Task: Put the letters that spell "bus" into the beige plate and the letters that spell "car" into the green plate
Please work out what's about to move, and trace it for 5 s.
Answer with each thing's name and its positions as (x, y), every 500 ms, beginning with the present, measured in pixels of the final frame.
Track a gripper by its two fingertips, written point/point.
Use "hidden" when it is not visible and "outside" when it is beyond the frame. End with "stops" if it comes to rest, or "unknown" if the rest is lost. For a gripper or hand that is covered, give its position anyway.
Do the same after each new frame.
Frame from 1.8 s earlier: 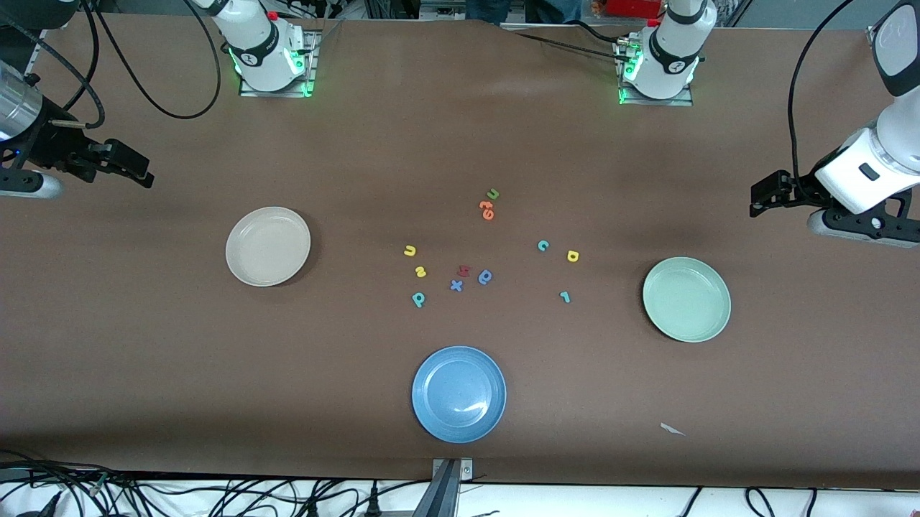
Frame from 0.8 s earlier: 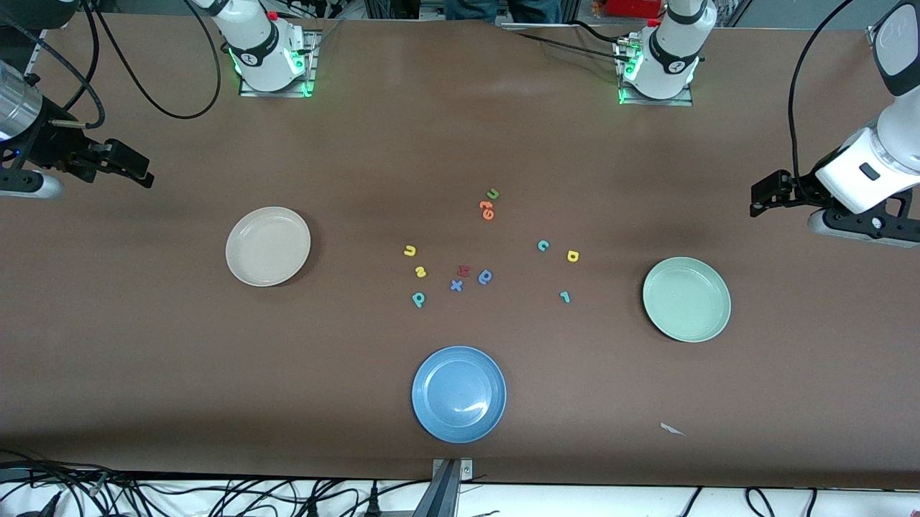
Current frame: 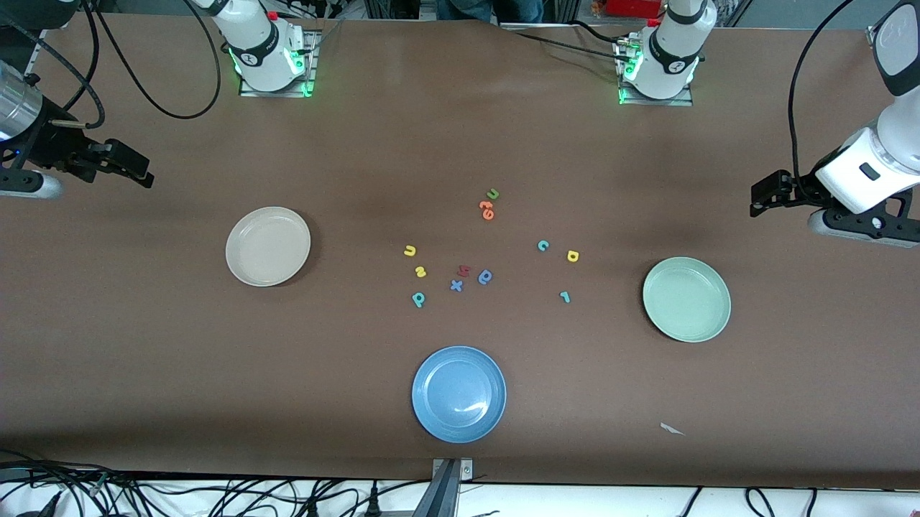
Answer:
robot's left gripper: (753, 211)/(809, 220) (753, 211)/(809, 220) (753, 211)/(809, 220) (753, 211)/(809, 220) (753, 211)/(809, 220) (753, 211)/(809, 220) (752, 211)/(808, 220) (676, 233)/(724, 246) (587, 258)/(628, 269) (566, 259)/(603, 267) (561, 259)/(594, 264)
robot's right gripper: (98, 179)/(150, 184) (98, 179)/(150, 184) (98, 179)/(150, 184) (98, 179)/(150, 184) (98, 179)/(150, 184) (98, 179)/(150, 184) (98, 179)/(150, 184) (120, 178)/(171, 182) (216, 209)/(264, 209) (313, 230)/(351, 236) (374, 254)/(400, 262)

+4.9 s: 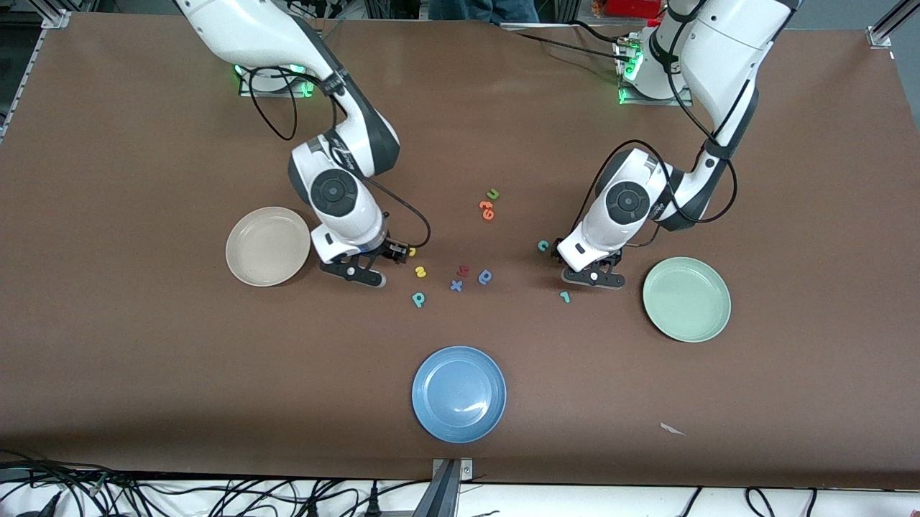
robot's left gripper: (561, 259)/(595, 264) (559, 258)/(585, 261) (559, 257)/(580, 259) (564, 258)/(575, 259) (565, 258)/(576, 259) (605, 269)/(617, 271) (684, 294)/(699, 298) (634, 296)/(674, 299) (567, 304)/(603, 296) (551, 304)/(577, 295) (553, 301)/(569, 295)
robot's right gripper: (368, 252)/(395, 260) (389, 253)/(414, 261) (395, 252)/(418, 259) (404, 254)/(413, 257) (374, 258)/(384, 261) (288, 250)/(299, 252) (272, 244)/(297, 249) (295, 252)/(335, 260) (368, 265)/(407, 267) (397, 282)/(418, 281) (407, 278)/(428, 277)

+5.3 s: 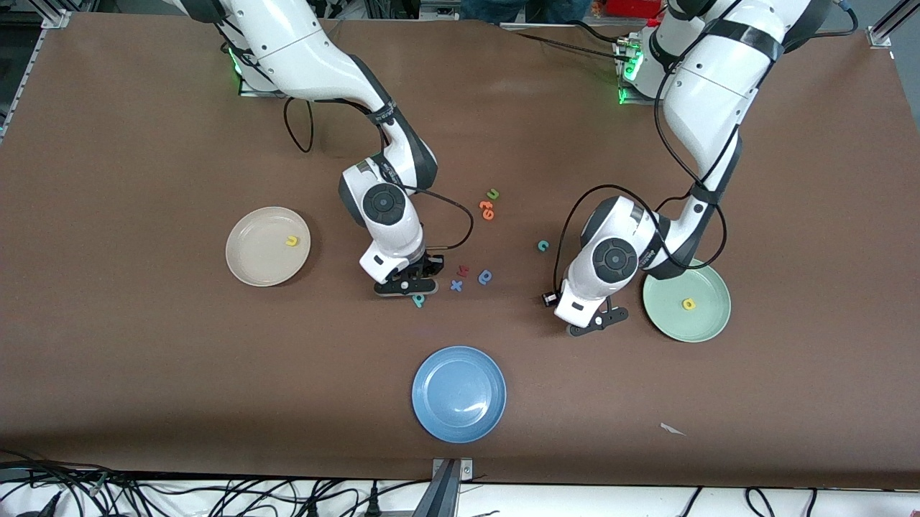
robot's left gripper: (557, 299)/(567, 296) (559, 299)/(566, 296) (620, 305)/(627, 305) (680, 305)/(690, 308) (625, 296)/(661, 303) (555, 270)/(591, 269) (530, 251)/(564, 247) (532, 248)/(557, 244) (534, 246)/(551, 243) stops
robot's right gripper: (410, 278)/(425, 277) (407, 279)/(416, 279) (311, 276)/(321, 276) (258, 249)/(267, 249) (248, 248)/(278, 247) (298, 271)/(335, 271) (373, 295)/(406, 299) (401, 296)/(430, 299) (405, 295)/(428, 296) (409, 298)/(422, 298) (371, 299)/(384, 300)

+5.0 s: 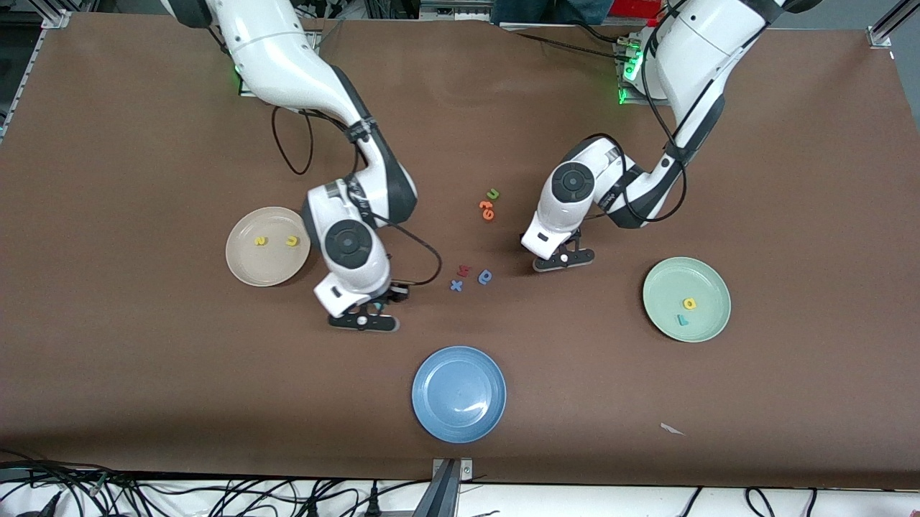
robot's left gripper: (538, 247)/(549, 246) (602, 273)/(614, 273) (675, 292)/(688, 295) (679, 302)/(720, 309) (721, 291)/(767, 297) (777, 241)/(832, 249) (781, 211)/(841, 221) stops
robot's right gripper: (375, 299)/(388, 301) (275, 269)/(288, 269) (259, 229)/(272, 229) (246, 231)/(282, 232) (219, 236)/(267, 235) (154, 247)/(204, 248) (98, 182)/(153, 183) (93, 174)/(149, 175) stops

